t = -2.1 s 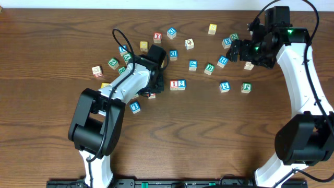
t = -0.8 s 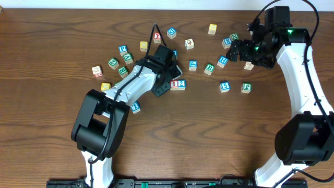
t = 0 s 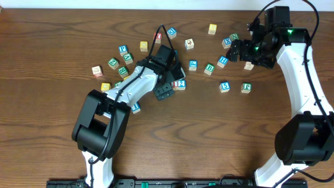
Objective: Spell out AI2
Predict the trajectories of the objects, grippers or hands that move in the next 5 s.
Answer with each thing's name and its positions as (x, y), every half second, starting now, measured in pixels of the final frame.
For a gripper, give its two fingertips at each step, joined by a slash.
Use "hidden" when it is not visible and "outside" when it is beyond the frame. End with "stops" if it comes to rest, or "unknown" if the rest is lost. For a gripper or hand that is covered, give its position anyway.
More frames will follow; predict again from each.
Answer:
red letter A block: hidden hidden (156, 87) (156, 87) (156, 87) (156, 86) (157, 86) (160, 84) (162, 82) (163, 81) (166, 82)
robot's left gripper: (157, 74)/(166, 93) (154, 70)/(166, 88) (147, 78)/(161, 79) (149, 91)/(150, 90) (150, 90)/(151, 90) (151, 88)/(152, 87) (152, 86)/(152, 85) (153, 86)/(154, 86) (155, 80)/(156, 80) (156, 78)/(157, 78) (160, 80)/(161, 79)

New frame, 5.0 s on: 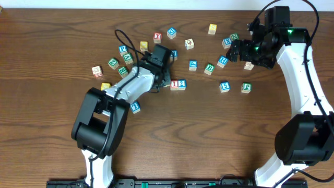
robot's left gripper: (160, 80)/(161, 79) (162, 76)/(163, 76) (163, 72)/(163, 72) (163, 69)/(163, 69) (165, 70)/(166, 70) (168, 71)/(169, 71) (167, 72)/(168, 72) (167, 74)/(167, 74) (166, 76)/(167, 76) (165, 77)/(166, 78) (165, 79)/(166, 79)

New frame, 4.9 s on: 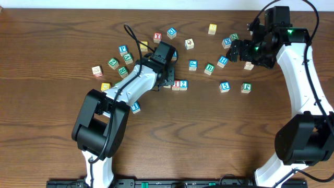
robot's left gripper: (165, 78)/(166, 78) (166, 80)/(167, 80) (166, 81)/(167, 81) (162, 82)/(169, 81) (162, 81)/(169, 81) (150, 75)/(156, 74) (119, 74)/(137, 71) (112, 74)/(132, 70) (111, 74)/(131, 69) (111, 74)/(131, 69) (108, 74)/(128, 69)
robot's right gripper: (227, 55)/(251, 59) (227, 55)/(251, 59) (227, 55)/(251, 59) (227, 55)/(251, 59) (227, 55)/(251, 59) (227, 55)/(251, 59) (227, 54)/(251, 58) (213, 56)/(237, 60) (205, 74)/(205, 74) (196, 79)/(196, 79) (194, 81)/(194, 81)

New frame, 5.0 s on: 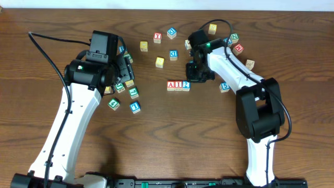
robot's right gripper: (194, 81)/(194, 81) (192, 82)/(192, 82) (192, 82)/(192, 82) (190, 81)/(190, 81) (190, 79)/(190, 79) (197, 73)/(197, 73) (192, 83)/(192, 83) (192, 85)/(192, 85) (190, 87)/(190, 87) stops

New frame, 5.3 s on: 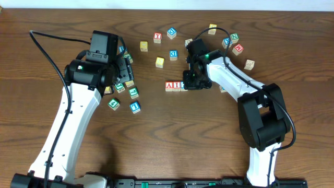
robot's left gripper: (107, 73)/(127, 69) (107, 73)/(127, 69) (103, 74)/(124, 70) (57, 74)/(88, 61) stops
robot's right gripper: (189, 87)/(189, 87) (189, 87)/(189, 87) (195, 83)/(195, 83) (225, 59)/(243, 61) (254, 77)/(287, 82) (270, 85)/(306, 92) (261, 79)/(297, 79) (239, 104)/(268, 100) (233, 109)/(260, 105) stops

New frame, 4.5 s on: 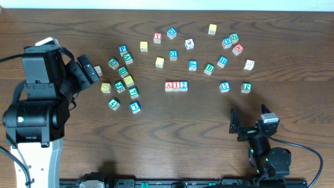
robot's left gripper: (56, 75)/(87, 62) (56, 75)/(87, 62) (56, 75)/(87, 62) (56, 75)/(87, 62) (56, 75)/(87, 62) (52, 96)/(85, 82) (47, 109)/(78, 95) (61, 110)/(89, 99) (65, 111)/(94, 102) (71, 112)/(99, 105) (71, 112)/(99, 105)

